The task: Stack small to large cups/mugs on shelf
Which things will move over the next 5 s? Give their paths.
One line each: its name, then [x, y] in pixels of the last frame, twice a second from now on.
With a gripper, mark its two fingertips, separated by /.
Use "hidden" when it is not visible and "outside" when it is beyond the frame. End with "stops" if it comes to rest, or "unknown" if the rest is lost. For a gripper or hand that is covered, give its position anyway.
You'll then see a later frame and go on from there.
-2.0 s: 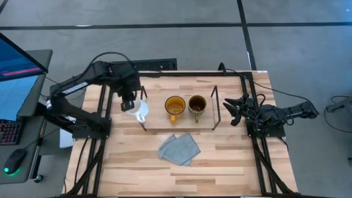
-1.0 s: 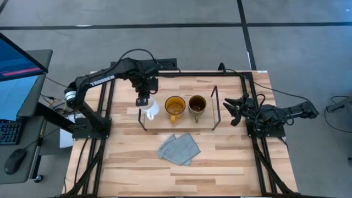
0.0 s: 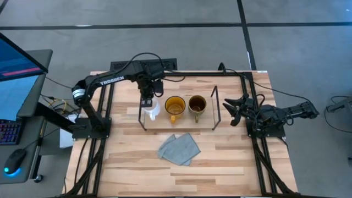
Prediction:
robot's left gripper: [151, 99]/[151, 99] [153, 98]/[153, 98] [153, 98]/[153, 98] [153, 99]/[153, 99] [154, 100]/[154, 100] [154, 102]/[154, 102] [156, 102]/[156, 102] [157, 103]/[157, 103] stops

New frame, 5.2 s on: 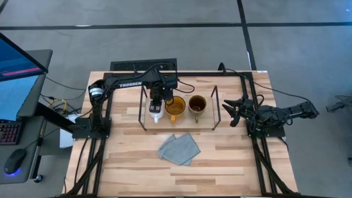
robot's left gripper: [158, 101]/[158, 105] [157, 102]/[156, 106] [158, 100]/[157, 105] [159, 97]/[159, 102] [159, 75]/[159, 81] [149, 76]/[149, 83] [144, 78]/[145, 83] [134, 78]/[136, 82] [129, 83]/[132, 87] [131, 87]/[133, 91] [133, 90]/[135, 93]
robot's right gripper: [222, 104]/[224, 100] [222, 104]/[224, 100] [222, 104]/[224, 100] [222, 104]/[224, 100] [225, 100]/[227, 96] [232, 95]/[234, 90] [235, 87]/[237, 83] [230, 83]/[234, 79] [229, 86]/[232, 82] [228, 88]/[231, 85] [227, 88]/[230, 85]

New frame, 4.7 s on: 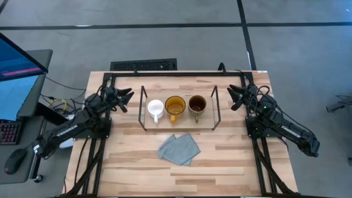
robot's left gripper: [132, 89]/[134, 92] [133, 91]/[135, 94] [135, 95]/[137, 98] [135, 96]/[137, 98] [135, 95]/[137, 98] [135, 95]/[137, 99] [132, 92]/[134, 96] stops

